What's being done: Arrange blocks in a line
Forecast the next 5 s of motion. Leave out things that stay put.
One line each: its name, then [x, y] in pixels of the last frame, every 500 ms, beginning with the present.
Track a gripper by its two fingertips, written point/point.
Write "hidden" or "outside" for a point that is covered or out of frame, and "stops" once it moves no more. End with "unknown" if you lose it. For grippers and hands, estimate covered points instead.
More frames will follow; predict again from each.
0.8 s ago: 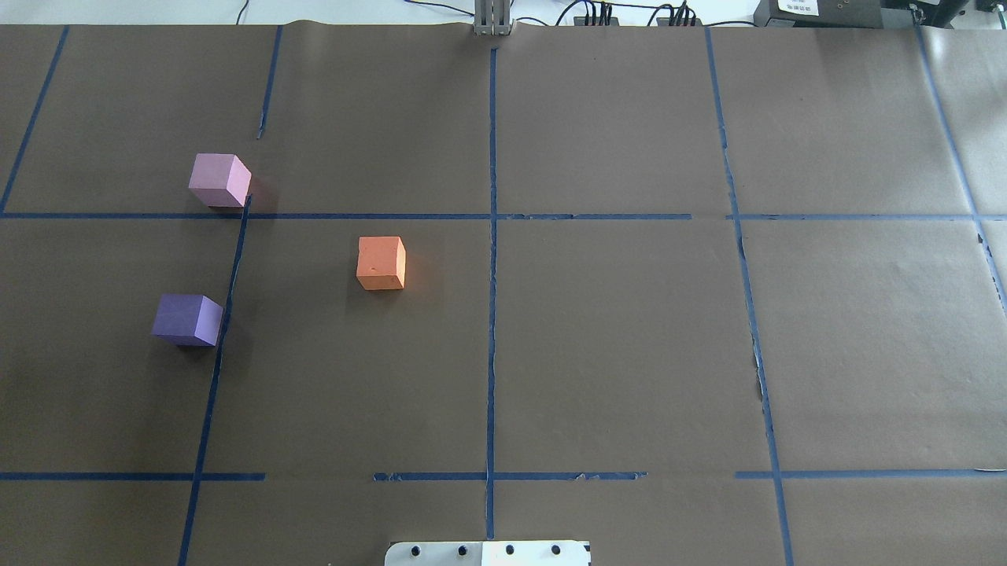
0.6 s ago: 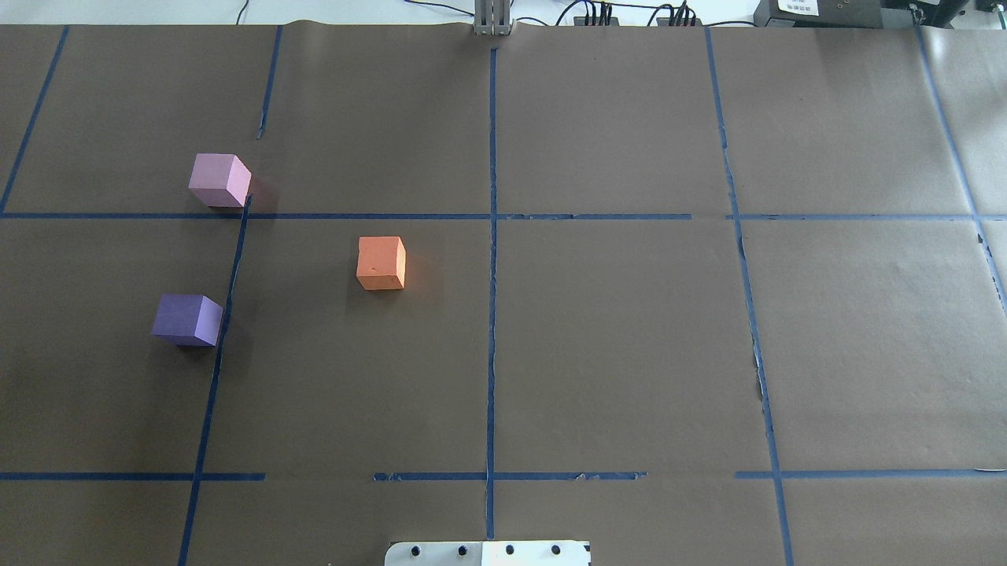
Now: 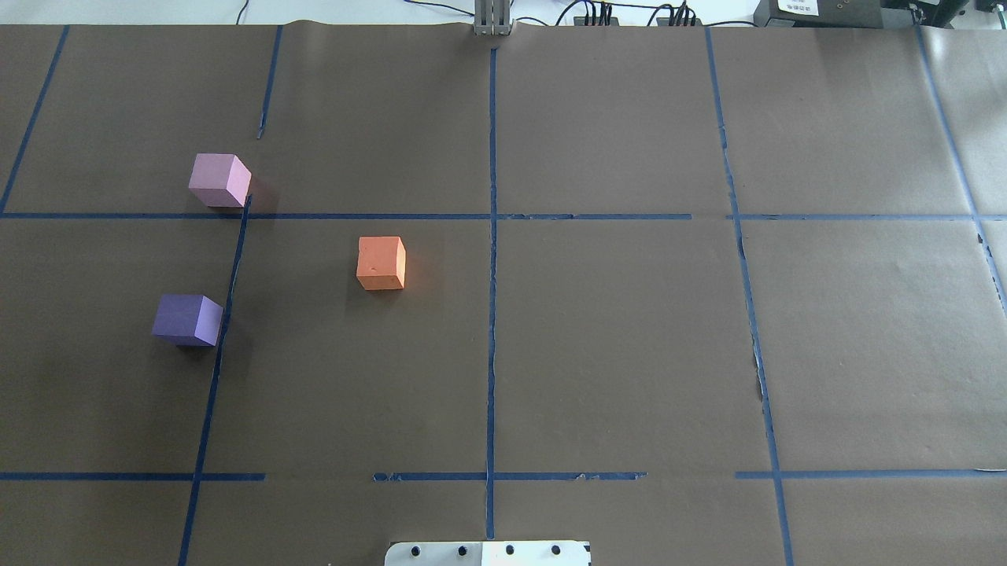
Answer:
orange cube: [381, 263] [381, 263] [381, 263] [381, 263] [381, 263] [381, 263] [345, 257] [282, 254] [212, 251] [201, 250] [201, 250]
robot's left gripper: outside [8, 136]/[60, 157] [238, 183]/[298, 184] [333, 229]/[393, 227] [348, 254]/[404, 254] [355, 270]/[409, 271] [345, 274]/[378, 274] [234, 251]/[268, 253] [191, 259]/[224, 261] [185, 259]/[226, 262] [117, 204]/[176, 208]

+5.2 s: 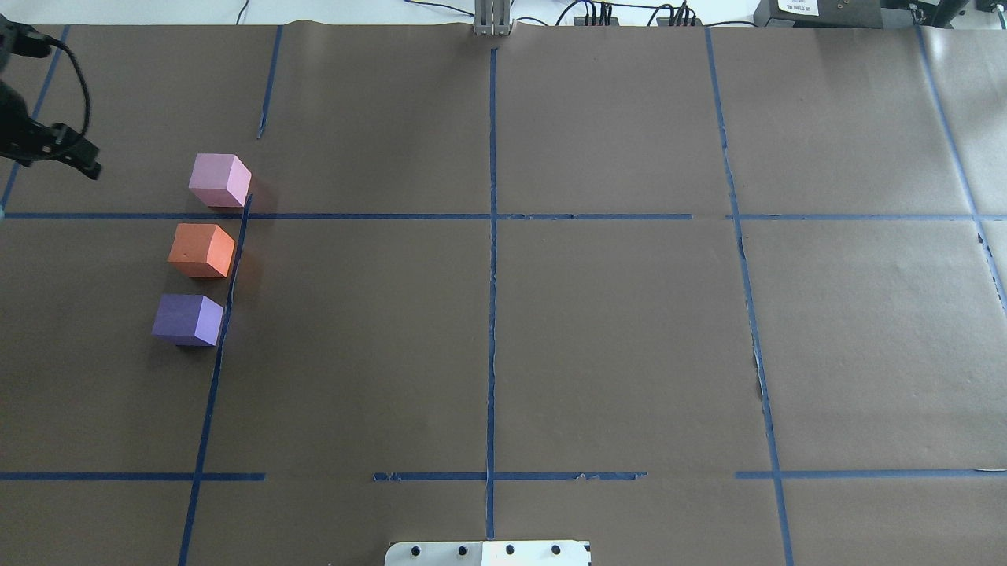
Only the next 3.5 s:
robot's left gripper: [37, 167]/[98, 179] outside outside outside outside stops

